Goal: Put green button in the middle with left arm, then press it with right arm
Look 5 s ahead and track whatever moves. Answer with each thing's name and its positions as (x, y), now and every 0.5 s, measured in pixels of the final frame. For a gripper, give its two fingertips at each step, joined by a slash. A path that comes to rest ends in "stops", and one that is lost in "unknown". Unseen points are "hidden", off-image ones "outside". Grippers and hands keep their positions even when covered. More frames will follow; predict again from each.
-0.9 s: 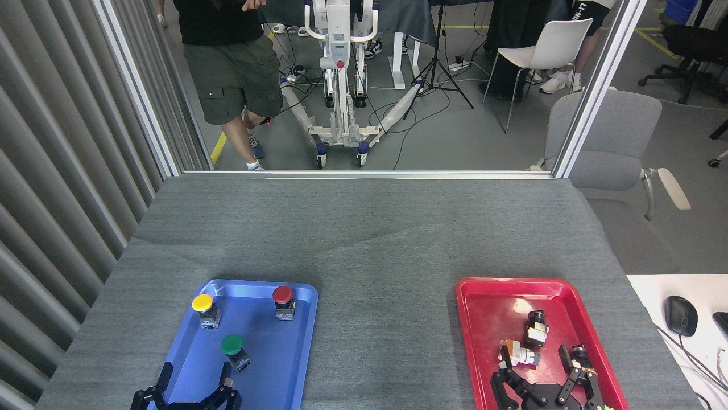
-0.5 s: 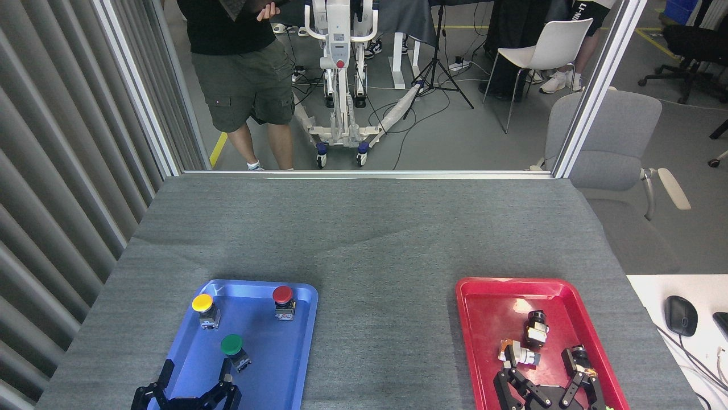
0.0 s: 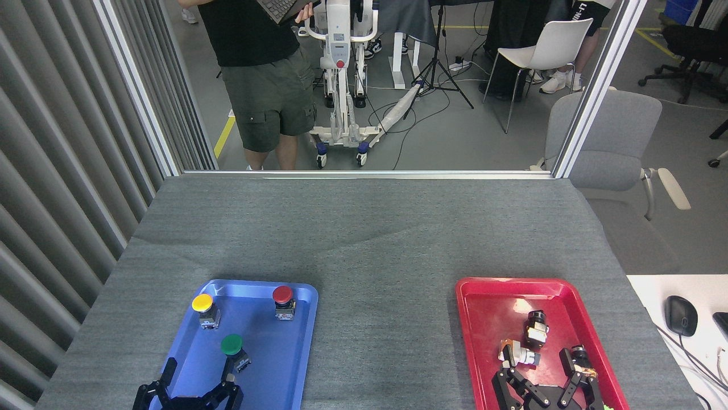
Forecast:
green push button: (235, 352) (235, 352) (235, 352) (235, 352) (235, 352) (235, 352) (237, 351) (254, 341) (331, 316) (395, 335) (397, 338)
robot's left gripper: (173, 355)/(226, 354) (174, 355)/(226, 354) (175, 354)/(227, 353) (203, 341)/(253, 337) (216, 348)/(263, 342) (221, 357)/(264, 348) (228, 349)/(254, 342) (241, 341)/(241, 341) (369, 307)/(369, 307) (400, 328)/(402, 329) (382, 318)/(416, 346)

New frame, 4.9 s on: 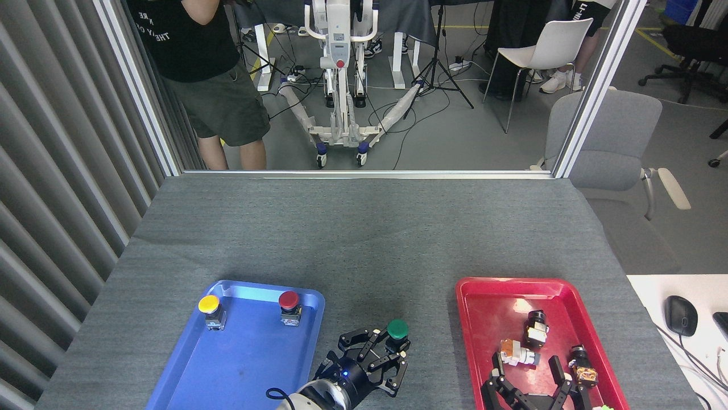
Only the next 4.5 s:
robot's left gripper: (381, 319)/(416, 346) (354, 306)/(396, 328) (227, 331)/(278, 334) (223, 333)/(274, 334) (223, 333)/(274, 335) (223, 333)/(273, 335) stops
robot's right gripper: (549, 355)/(497, 353) (545, 349)/(494, 346) (500, 330)/(490, 330) (437, 322)/(437, 322) (411, 323)/(411, 323) (400, 337)/(400, 337) (409, 328)/(404, 329) (478, 330)/(429, 336) (524, 353)/(474, 356) (543, 355)/(492, 357)

